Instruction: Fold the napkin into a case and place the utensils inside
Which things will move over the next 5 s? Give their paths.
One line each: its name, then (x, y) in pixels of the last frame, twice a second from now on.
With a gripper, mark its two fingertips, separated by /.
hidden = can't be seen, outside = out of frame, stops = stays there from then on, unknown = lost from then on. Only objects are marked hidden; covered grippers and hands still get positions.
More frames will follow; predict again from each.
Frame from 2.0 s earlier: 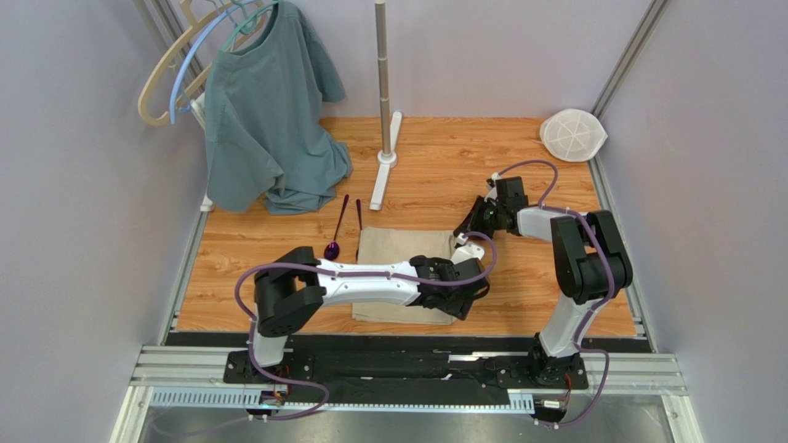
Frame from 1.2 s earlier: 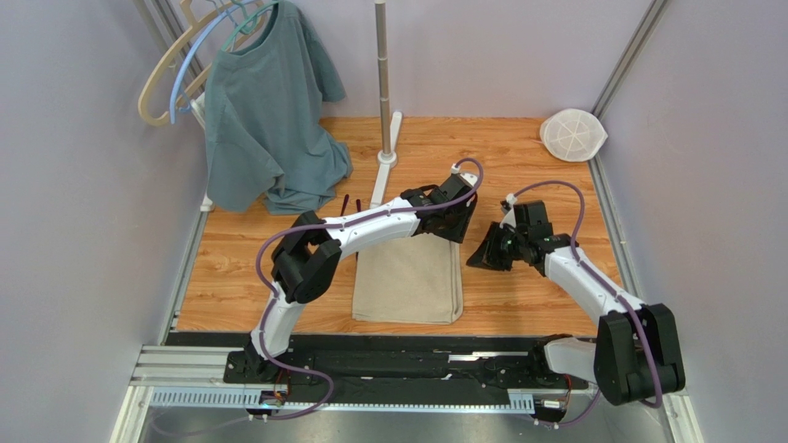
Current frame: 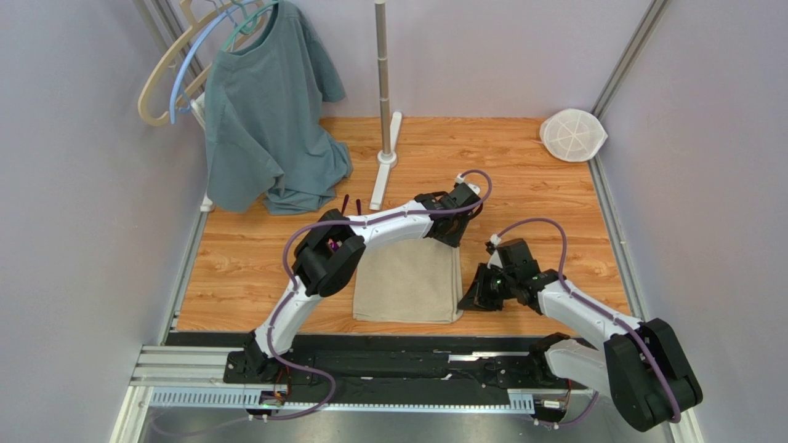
beige cloth napkin: (408, 277) (409, 274) (414, 268) (420, 265) stops
robot's left gripper: (447, 239)/(454, 242) (451, 238)/(451, 238) (459, 232)/(459, 232) (469, 233)/(472, 234) (463, 228)/(465, 229) (449, 283)/(449, 283) (461, 292)/(461, 292) (463, 303)/(463, 303) (459, 294)/(465, 297) (453, 310)/(461, 316) (456, 312)/(463, 317)
robot's right gripper: (459, 306)/(459, 306) (460, 312)/(460, 312) (459, 312)/(459, 312) (463, 312)/(463, 312) (476, 297)/(482, 301) (464, 230)/(464, 230) (474, 242)/(474, 242) (474, 240)/(474, 240) (482, 249)/(492, 254) (471, 301)/(471, 301) (467, 304)/(467, 304)

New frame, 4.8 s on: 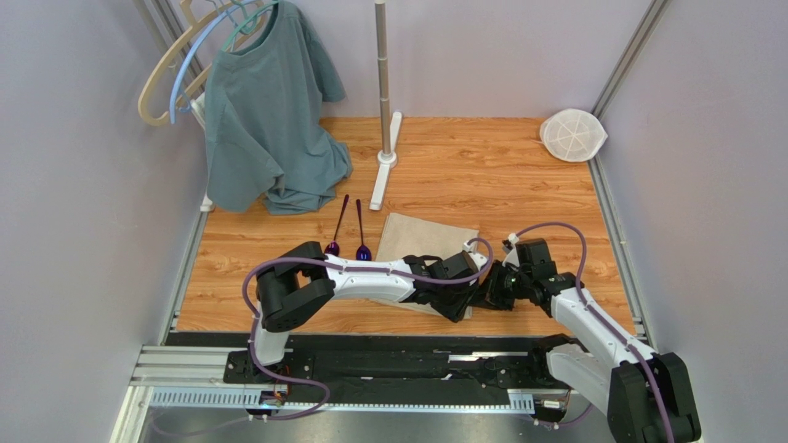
beige cloth napkin: (424, 266) (425, 267) (427, 267) (429, 269) (430, 269) (430, 269) (441, 267) stops
robot's left gripper: (454, 312)/(462, 318) (458, 311)/(458, 311) (465, 309)/(465, 309) (472, 311)/(472, 311) (465, 311)/(472, 315) (447, 286)/(447, 286) (415, 270)/(416, 270) (411, 231)/(412, 231) (390, 232)/(390, 232) (382, 224)/(391, 225) (348, 208)/(359, 203)
robot's right gripper: (468, 302)/(468, 302) (469, 310)/(469, 310) (470, 309)/(470, 309) (470, 309)/(470, 309) (490, 299)/(490, 299) (472, 302)/(472, 302) (484, 299)/(484, 299) (468, 259)/(469, 259) (481, 286)/(481, 286) (459, 277)/(479, 279) (390, 300)/(412, 289)

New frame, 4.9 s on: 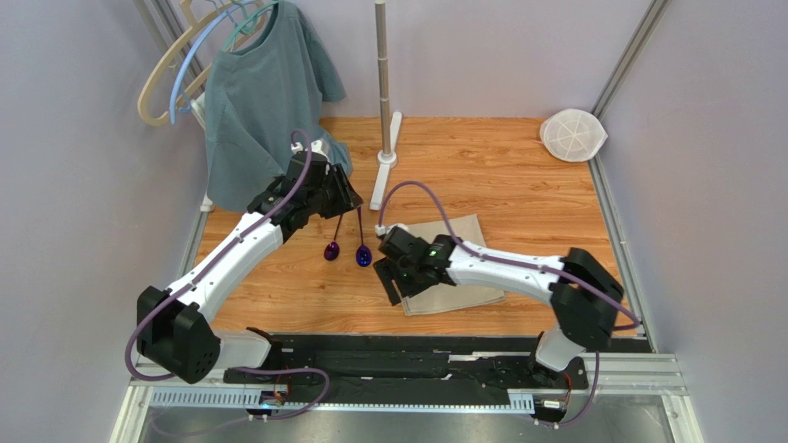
robot's left gripper: (350, 205)/(361, 201) (347, 226)/(357, 221) (352, 231)/(363, 226) (362, 242)/(376, 235) (377, 242)/(391, 235) (390, 253)/(404, 245) (394, 244)/(406, 238) (396, 243)/(403, 239) (393, 240)/(393, 240) (382, 238)/(382, 238) (400, 231)/(400, 231)
robot's right gripper: (393, 298)/(416, 286) (396, 299)/(409, 292) (400, 296)/(411, 290) (405, 292)/(405, 292) (411, 285)/(411, 285) (410, 284)/(410, 284) (410, 282)/(410, 282) (408, 280)/(408, 280) (405, 282)/(405, 282) (385, 284)/(385, 284) (405, 283)/(405, 283)

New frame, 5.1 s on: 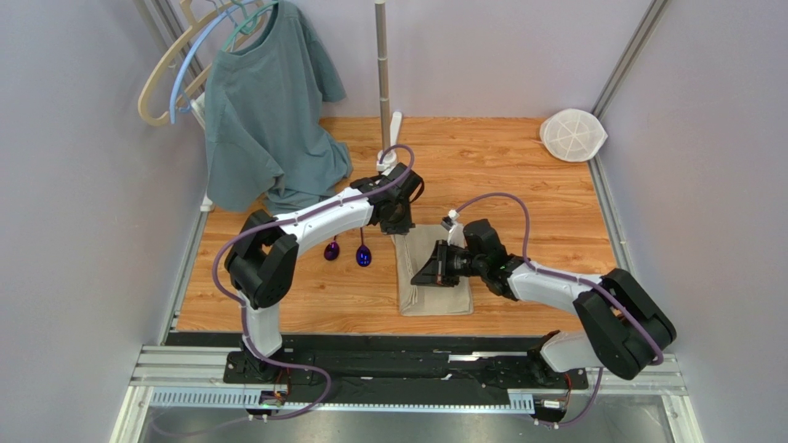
beige cloth napkin: (433, 271) (438, 269) (440, 270) (441, 271) (442, 271) (444, 273) (446, 274) stops
robot's left gripper: (403, 231)/(403, 231) (420, 229)/(420, 229) (430, 236)/(430, 236) (431, 240)/(431, 240) (433, 244)/(433, 244) (439, 243)/(439, 243) (438, 246)/(438, 246) (440, 249)/(440, 249) (443, 249)/(443, 249) (448, 247)/(448, 247) (441, 245)/(454, 247)
robot's right gripper: (411, 281)/(411, 281) (430, 279)/(430, 279) (438, 287)/(438, 287) (433, 292)/(433, 292) (434, 295)/(434, 295) (436, 294)/(436, 294) (440, 295)/(440, 295) (441, 301)/(441, 301) (439, 300)/(439, 300) (443, 292)/(449, 293) (442, 300)/(442, 300)

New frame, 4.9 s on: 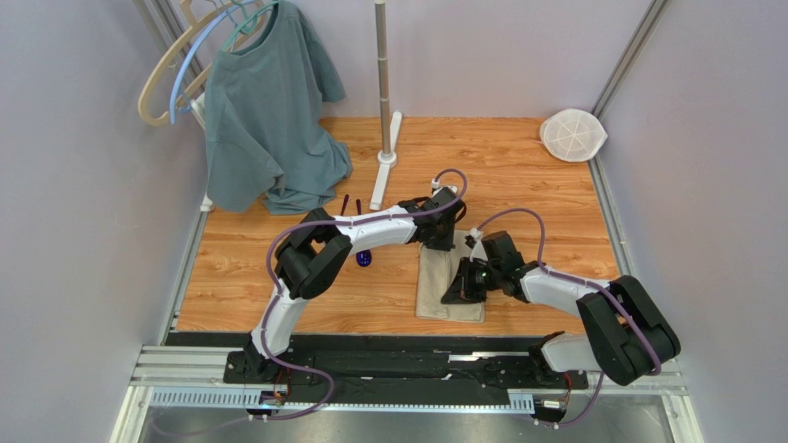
robot's left gripper: (447, 247)/(449, 248) (433, 209)/(433, 209) (432, 230)/(432, 230) (435, 235)/(435, 235) (436, 232)/(436, 232) (437, 232)/(437, 232) (438, 232)/(438, 232) (438, 284)/(438, 284) (433, 293)/(433, 293) (435, 296)/(435, 296) (426, 308)/(426, 308)
robot's right gripper: (442, 300)/(442, 300) (440, 300)/(440, 300) (440, 300)/(440, 300) (443, 291)/(444, 292) (443, 248)/(444, 249) (452, 236)/(452, 236) (454, 234)/(454, 234) (448, 229)/(448, 229) (448, 232)/(448, 232) (441, 248)/(442, 248) (446, 280)/(446, 280)

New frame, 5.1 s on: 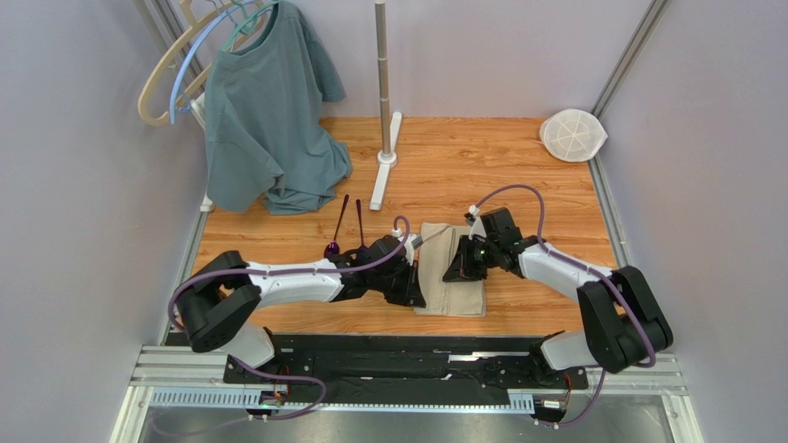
robot's left gripper: (425, 305)/(425, 305) (422, 313)/(422, 313) (416, 236)/(416, 236) (427, 234)/(427, 234) (423, 236)/(426, 236) (469, 261)/(485, 267) (475, 278)/(494, 286) (473, 278)/(491, 285) (478, 284)/(486, 287) (467, 293)/(467, 293) (476, 290)/(476, 290)
robot's right gripper: (444, 279)/(444, 279) (441, 302)/(441, 302) (433, 232)/(434, 232) (439, 225)/(439, 225) (444, 222)/(454, 227) (505, 247)/(531, 265) (545, 236)/(570, 263) (540, 236)/(564, 263) (525, 240)/(548, 264) (494, 235)/(511, 254) (475, 255)/(488, 269)

